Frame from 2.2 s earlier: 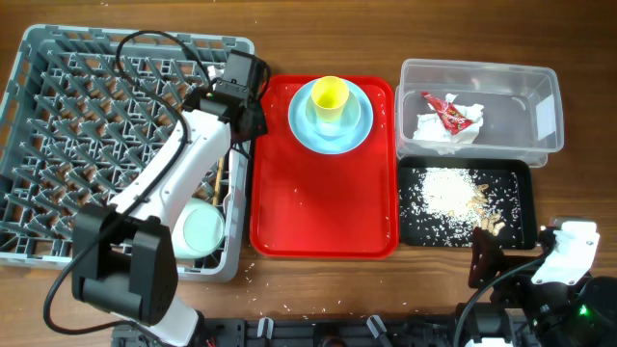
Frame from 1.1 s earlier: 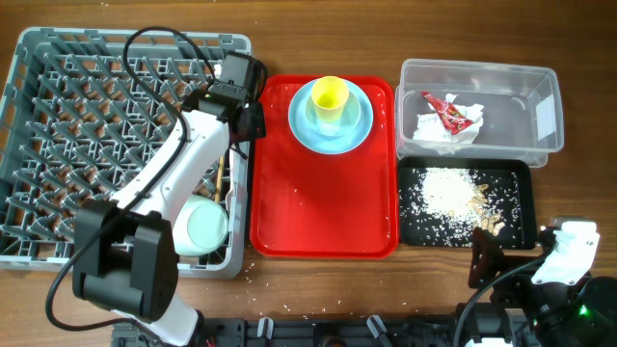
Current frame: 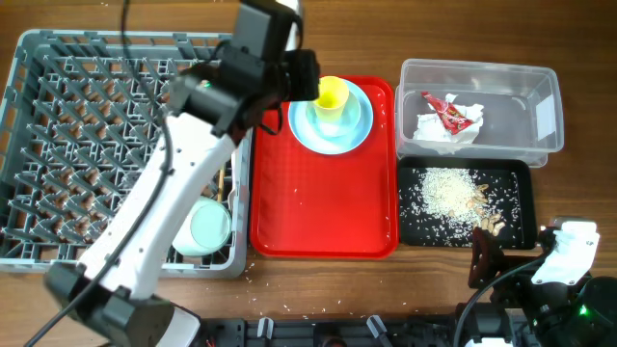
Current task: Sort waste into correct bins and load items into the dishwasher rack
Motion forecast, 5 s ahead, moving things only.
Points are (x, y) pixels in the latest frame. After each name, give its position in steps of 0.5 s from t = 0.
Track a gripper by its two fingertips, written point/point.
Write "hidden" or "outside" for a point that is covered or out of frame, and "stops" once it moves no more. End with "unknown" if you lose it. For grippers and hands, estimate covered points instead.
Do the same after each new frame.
yellow cup: (330, 98) hidden hidden (281, 90) (251, 126) (226, 154) (214, 163) (211, 163) (212, 163) (211, 159) (212, 156)
robot's left gripper: (299, 68)/(315, 67) (350, 76)/(359, 78) (342, 97)/(342, 97) (255, 68)/(255, 68) (228, 107)/(228, 107) (224, 137)/(224, 137) (191, 144)/(202, 134) (223, 148)/(223, 148) (205, 146)/(210, 145) (221, 178)/(221, 178) (200, 113)/(211, 108)

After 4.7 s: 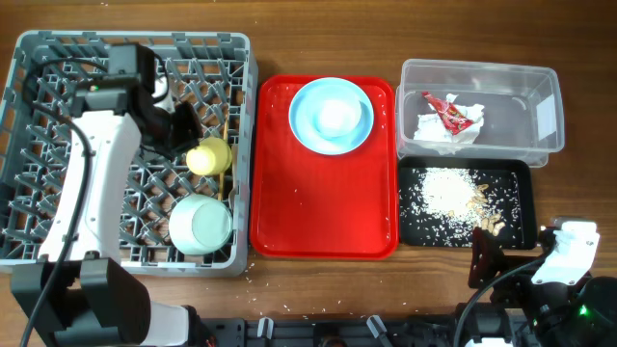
small light blue bowl: (333, 112) (333, 112) (333, 112) (330, 111) (307, 96) (261, 73) (232, 78) (216, 84) (218, 89) (208, 102) (208, 101)
robot's left gripper: (194, 145)/(195, 145) (259, 74)/(268, 72) (360, 112)/(370, 115) (355, 120)/(356, 121) (330, 96)/(330, 96) (229, 41)/(229, 41) (226, 51)/(226, 51) (176, 88)/(187, 59) (262, 75)/(262, 75) (225, 92)/(240, 88) (240, 95)/(240, 95)

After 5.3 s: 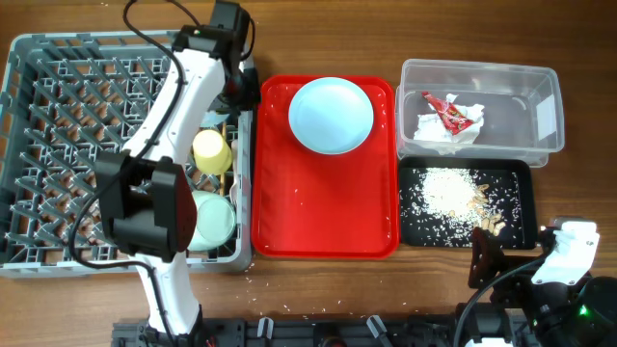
light blue plate: (331, 116) (331, 116) (331, 116) (331, 116) (333, 116) (282, 74) (183, 56) (140, 65) (143, 70) stops
robot's left gripper: (235, 106)/(245, 105) (241, 111)/(241, 111) (249, 87)/(264, 86) (312, 105)/(331, 106) (284, 123)/(305, 121) (272, 71)/(272, 71) (97, 39)/(97, 39) (96, 32)/(96, 32) (111, 41)/(111, 41) (80, 28)/(128, 46) (55, 31)/(124, 15)

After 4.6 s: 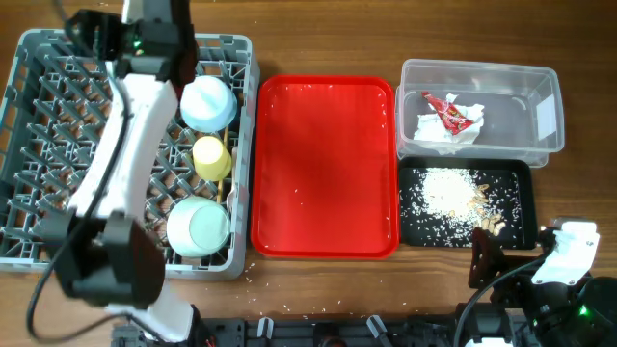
robot's left gripper: (62, 26)/(115, 35) (56, 31)/(125, 14) (57, 31)/(126, 14) (57, 31)/(126, 14) (57, 31)/(126, 14) (57, 31)/(126, 14) (57, 31)/(126, 14) (58, 31)/(126, 14) (39, 32)/(113, 11) outside/(33, 153) (115, 170)/(180, 170)
robot's right gripper: (476, 231)/(539, 234) (476, 231)/(539, 234) (476, 231)/(539, 234) (476, 230)/(540, 233) (506, 180)/(582, 166) (439, 182)/(509, 157) (416, 189)/(468, 171) stops

